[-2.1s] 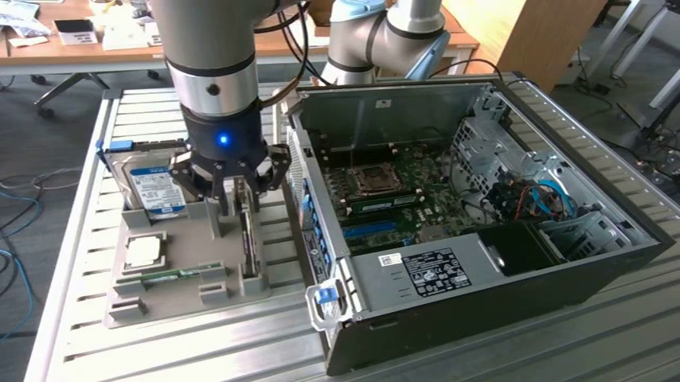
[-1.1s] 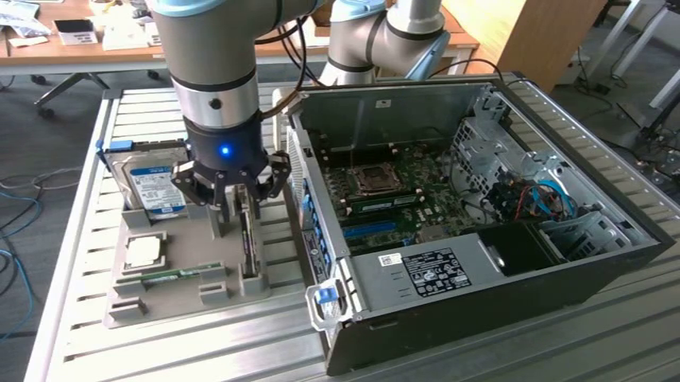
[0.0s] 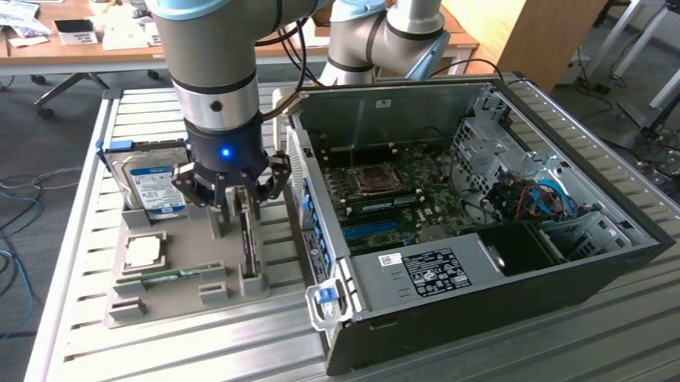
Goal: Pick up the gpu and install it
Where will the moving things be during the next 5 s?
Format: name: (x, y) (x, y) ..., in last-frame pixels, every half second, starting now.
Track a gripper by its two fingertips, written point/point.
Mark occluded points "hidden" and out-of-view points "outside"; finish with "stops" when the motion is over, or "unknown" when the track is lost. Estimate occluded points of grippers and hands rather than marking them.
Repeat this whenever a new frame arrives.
gripper: (257, 218)/(229, 221) (258, 218)/(230, 221) (259, 219)/(231, 222) (259, 222)/(231, 225) (259, 225)/(232, 228) (260, 229)/(232, 232) (260, 230)/(233, 234) stops

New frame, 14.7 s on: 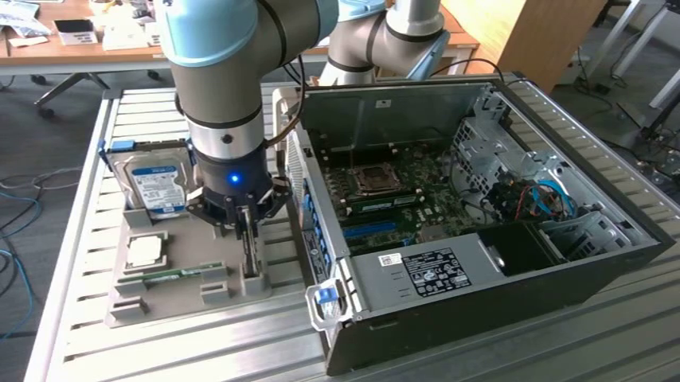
graphics card: (249, 238) (249, 238) (249, 237) (249, 236) (248, 233) (248, 233) (248, 232) (248, 232) (247, 230) (246, 227) (246, 224)
gripper: (254, 236)/(242, 238) (254, 236)/(242, 238) (254, 235)/(242, 237) (253, 233)/(241, 235) (253, 230)/(241, 232) (253, 230)/(241, 232) (253, 230)/(241, 232) (253, 229)/(241, 231) (253, 228)/(241, 230) (252, 225)/(240, 227) (252, 221)/(239, 223)

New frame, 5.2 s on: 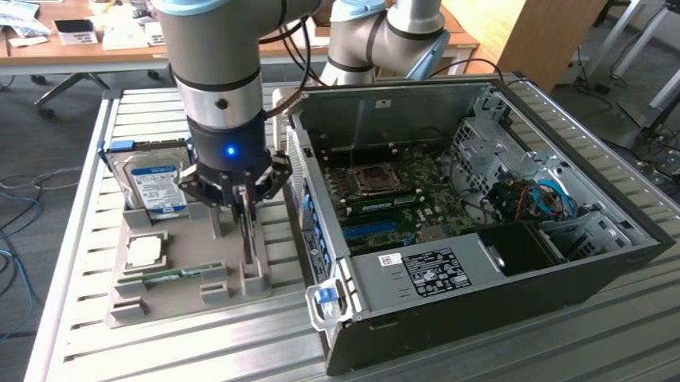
graphics card: (245, 223) (245, 218) (244, 214) (244, 214) (244, 214) (243, 213) (243, 211) stops
gripper: (252, 219)/(239, 221) (251, 214)/(238, 216) (251, 211)/(238, 213) (251, 210)/(238, 212) (251, 210)/(238, 212) (250, 209)/(237, 210) (250, 207)/(237, 208) stops

